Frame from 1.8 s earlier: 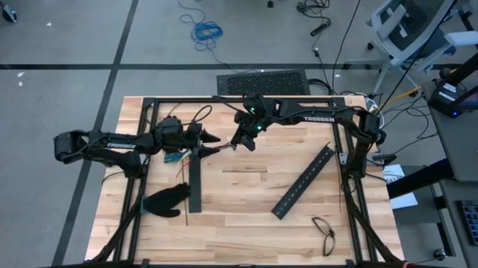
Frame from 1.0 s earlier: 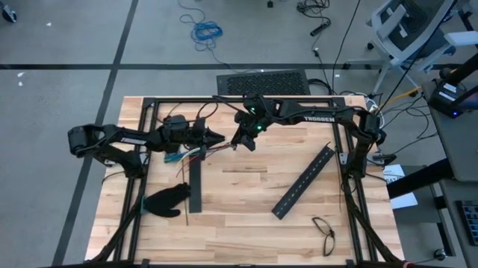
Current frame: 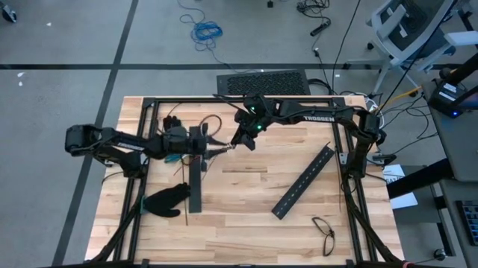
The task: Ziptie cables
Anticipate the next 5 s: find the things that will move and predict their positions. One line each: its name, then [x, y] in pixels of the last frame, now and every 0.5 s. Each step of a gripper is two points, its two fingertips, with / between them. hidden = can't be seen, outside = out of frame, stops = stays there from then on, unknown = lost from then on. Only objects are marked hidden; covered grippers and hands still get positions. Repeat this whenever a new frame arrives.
black zip tie: [214, 159] [214, 154] [214, 152] [214, 151] [214, 150] [214, 149] [214, 148] [214, 144] [214, 138] [214, 132] [215, 132]
robot's left gripper: [227, 146]/[227, 152] [227, 140]/[228, 146] [229, 141]/[230, 146] [230, 147]/[230, 152] [229, 148]/[230, 153] [228, 145]/[229, 150] [229, 146]/[229, 147] [229, 145]/[229, 145] [228, 136]/[228, 136] stops

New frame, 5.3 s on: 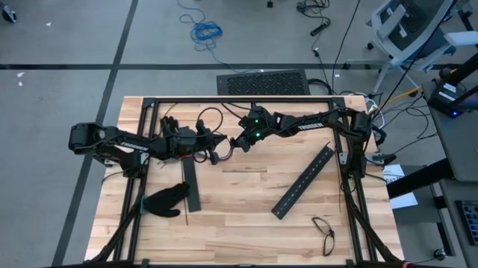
black zip tie: [215, 132] [216, 134] [223, 139] [228, 136] stops
robot's right gripper: [232, 146]/[233, 146] [234, 147]/[235, 145] [246, 144]/[249, 141] [251, 144]/[254, 142] [248, 143]/[251, 140] [247, 142]/[250, 140] [250, 148]/[252, 143] [248, 143]/[250, 139] [248, 144]/[250, 139] [248, 146]/[250, 141] [247, 142]/[248, 140]

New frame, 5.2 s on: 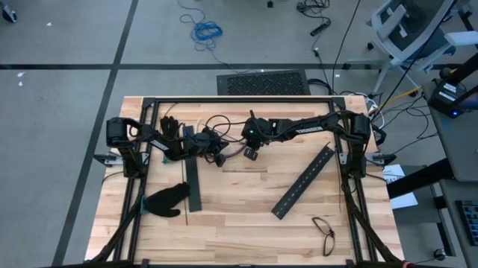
black zip tie: [228, 136] [228, 136] [227, 132] [227, 134] [228, 136] [228, 135] [226, 131] [223, 129] [223, 128] [223, 126] [223, 124]
robot's left gripper: [229, 144]/[229, 144] [229, 144]/[229, 144] [229, 144]/[229, 144] [229, 144]/[229, 144] [229, 144]/[229, 144] [226, 136]/[226, 136] [226, 123]/[226, 123] [218, 134]/[220, 133] [223, 131]/[227, 128] [225, 126]/[229, 122] [232, 121]/[232, 121]
robot's right gripper: [247, 143]/[248, 140] [247, 144]/[248, 140] [243, 144]/[245, 141] [246, 143]/[247, 140] [247, 143]/[248, 141] [246, 141]/[246, 141] [244, 139]/[244, 139] [242, 137]/[242, 137] [239, 135]/[239, 135] [238, 135]/[238, 134] [240, 130]/[240, 130]

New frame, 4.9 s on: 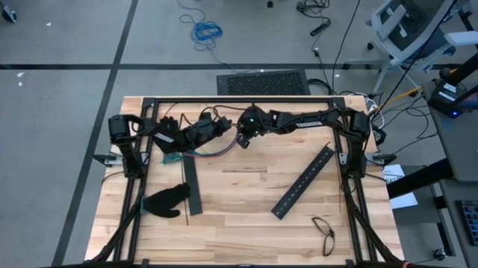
multicolored cable bundle: [204, 147] [205, 147] [204, 147] [204, 147] [204, 150] [204, 153] [204, 156] [204, 158] stops
black zip tie: [223, 124] [226, 124] [226, 125] [225, 125] [224, 135] [223, 147] [224, 151] [226, 152] [226, 150] stops
robot's left gripper: [231, 121]/[232, 121] [226, 118]/[226, 118] [223, 118]/[223, 118] [225, 117]/[225, 117] [223, 135]/[223, 135] [224, 145]/[224, 145] [223, 159]/[223, 159] [225, 148]/[225, 148] [224, 143]/[224, 143] [224, 140]/[224, 140] [225, 135]/[225, 135]
robot's right gripper: [239, 131]/[239, 131] [244, 133]/[244, 133] [240, 132]/[241, 131] [245, 135]/[248, 133] [246, 128]/[248, 125] [250, 124]/[251, 121] [241, 131]/[242, 128] [237, 147]/[238, 144] [238, 151]/[239, 148] [239, 158]/[239, 155] [237, 161]/[237, 158]

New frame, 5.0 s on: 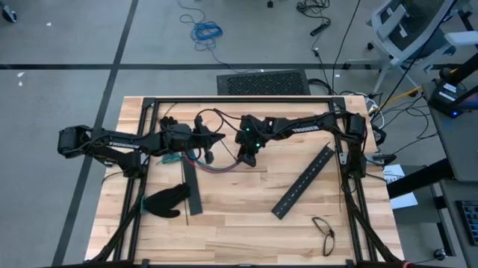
black zip tie: [226, 147] [224, 148] [222, 150] [221, 149] [221, 149] [220, 150] [220, 149] [221, 144] [221, 135] [219, 128] [219, 125]
robot's left gripper: [225, 135]/[225, 135] [225, 134]/[225, 134] [225, 133]/[225, 133] [223, 135]/[223, 135] [221, 137]/[221, 137] [222, 135]/[222, 135] [222, 134]/[222, 134] [218, 138]/[218, 138] [194, 113]/[194, 113] [198, 133]/[198, 133] [219, 143]/[219, 144]
robot's right gripper: [237, 161]/[237, 158] [234, 164]/[234, 161] [232, 164]/[233, 162] [232, 162]/[233, 159] [232, 160]/[233, 158] [228, 158]/[229, 155] [225, 156]/[226, 154] [226, 153]/[226, 153] [228, 143]/[228, 143] [221, 142]/[221, 142] [219, 131]/[219, 131]

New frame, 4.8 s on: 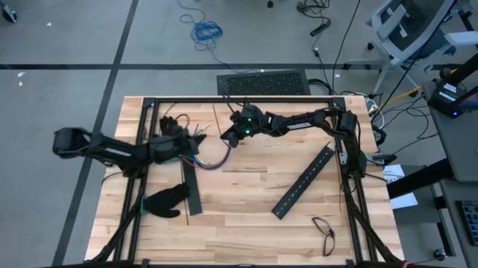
robot's left gripper: [209, 137]/[209, 137] [224, 146]/[224, 146] [225, 155]/[225, 155] [230, 154]/[230, 154] [230, 152]/[230, 152] [231, 152]/[232, 152] [232, 147]/[232, 147] [228, 147]/[231, 149] [229, 145]/[235, 149] [233, 145]/[238, 149] [234, 147]/[234, 147]
robot's right gripper: [220, 136]/[220, 136] [218, 130]/[218, 130] [226, 141]/[226, 141] [227, 143]/[227, 143] [226, 142]/[226, 142] [224, 141]/[224, 141] stops

